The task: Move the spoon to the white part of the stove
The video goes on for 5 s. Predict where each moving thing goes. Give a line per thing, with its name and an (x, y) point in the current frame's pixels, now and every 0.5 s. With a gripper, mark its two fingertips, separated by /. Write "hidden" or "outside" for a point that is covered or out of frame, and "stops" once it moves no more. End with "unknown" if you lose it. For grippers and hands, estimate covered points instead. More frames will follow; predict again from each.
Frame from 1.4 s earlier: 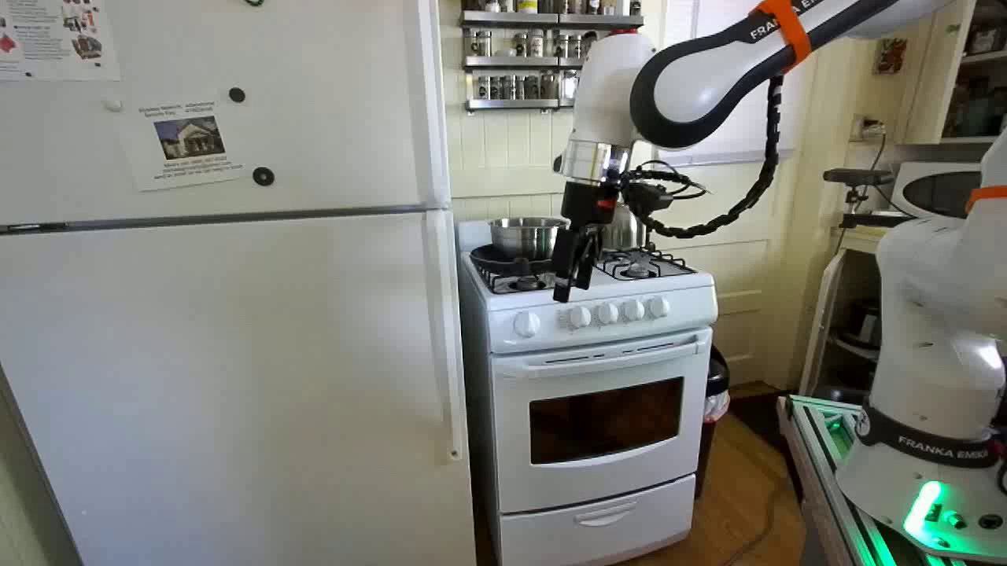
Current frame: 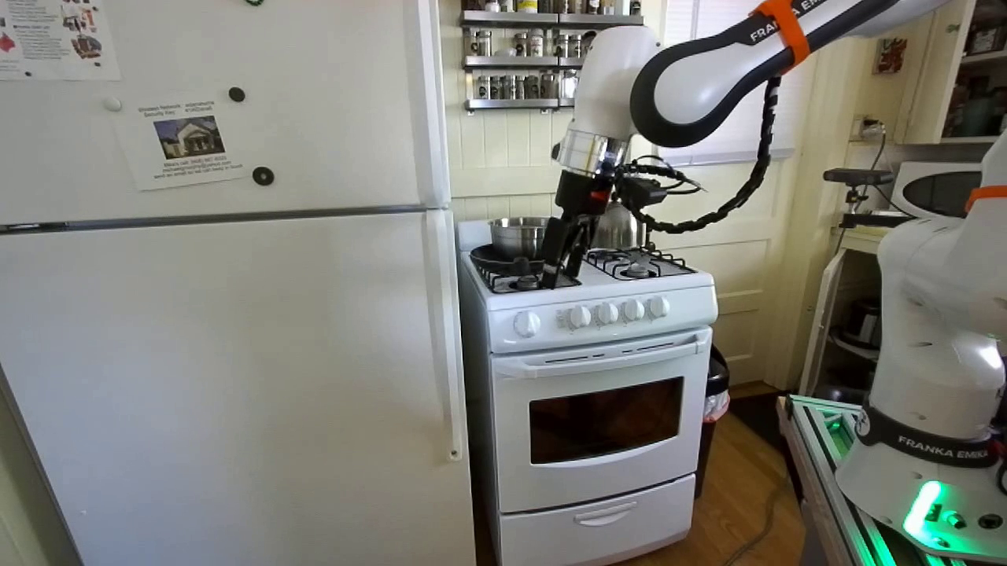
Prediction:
gripper: (569, 275)/(548, 287) (552, 218)/(520, 219) (552, 216)/(519, 218) (540, 195)/(512, 201) (537, 168)/(516, 185) (551, 161)/(528, 178) (566, 173)/(542, 190) (567, 194)/(536, 208) (557, 200)/(525, 211) (568, 197)/(540, 209) (569, 211)/(544, 221)

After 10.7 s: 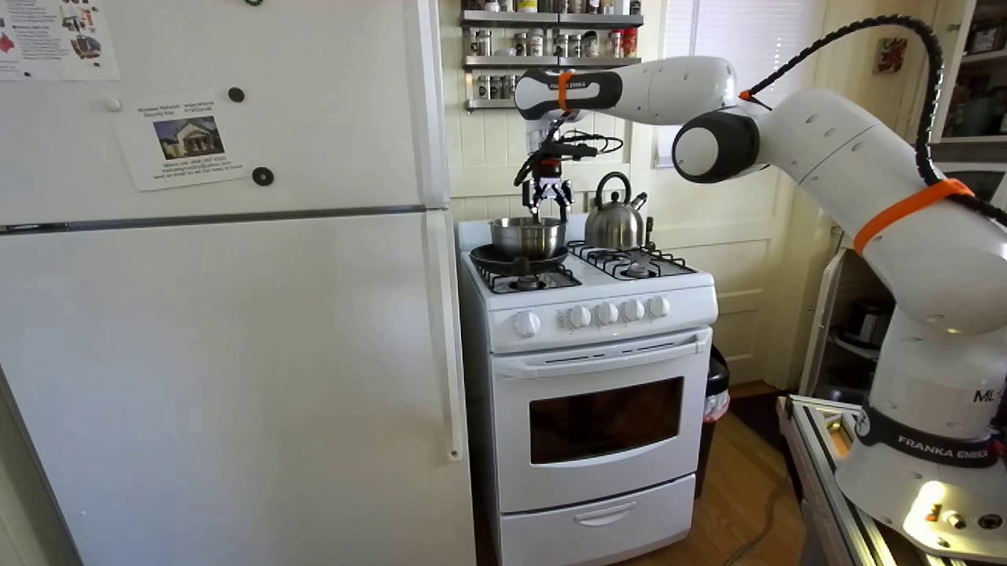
metal spoon: hidden hidden hidden hidden hidden hidden hidden (535, 225) (546, 200) (564, 169) (582, 184)
gripper: (565, 222)/(539, 225) (562, 224)/(536, 227) (554, 227)/(526, 229) (558, 227)/(528, 230) (565, 230)/(540, 234) (561, 233)/(551, 235) (553, 230)/(551, 231) (543, 221)/(542, 221) (550, 185)/(548, 185) (576, 157)/(574, 157) (593, 175)/(591, 175)

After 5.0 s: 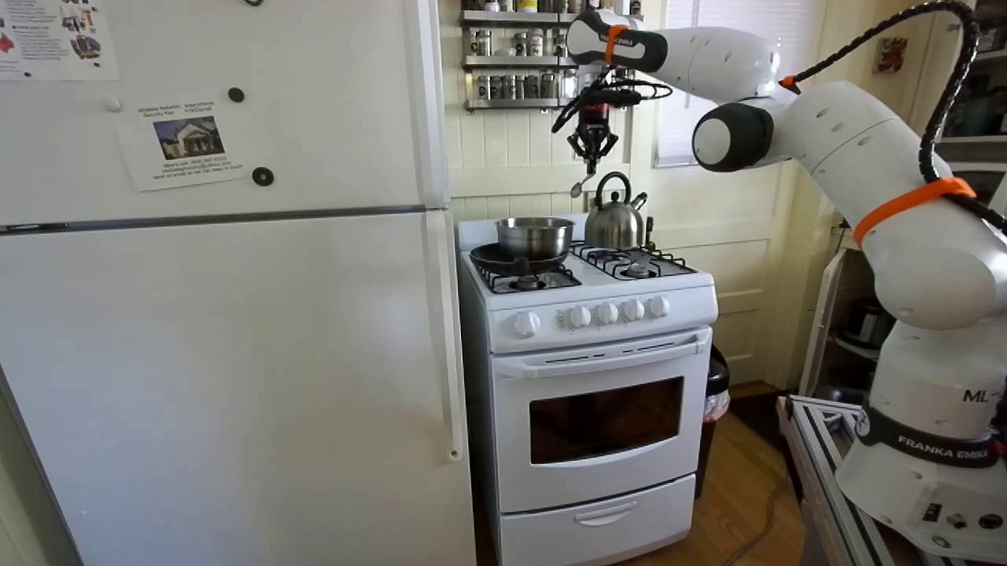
metal spoon: (582, 184) (576, 203) (575, 209) (576, 211) (583, 219) (584, 233) (575, 244) (573, 249) (578, 254) (587, 261) (595, 267)
gripper: (593, 175)/(591, 175) (588, 196)/(587, 196) (589, 204)/(587, 204) (585, 204)/(584, 204) (594, 214)/(592, 214) (596, 231)/(595, 231) (583, 240)/(582, 240) (577, 244)/(576, 245) (586, 252)/(584, 252) (601, 261)/(599, 261) (608, 268)/(607, 268)

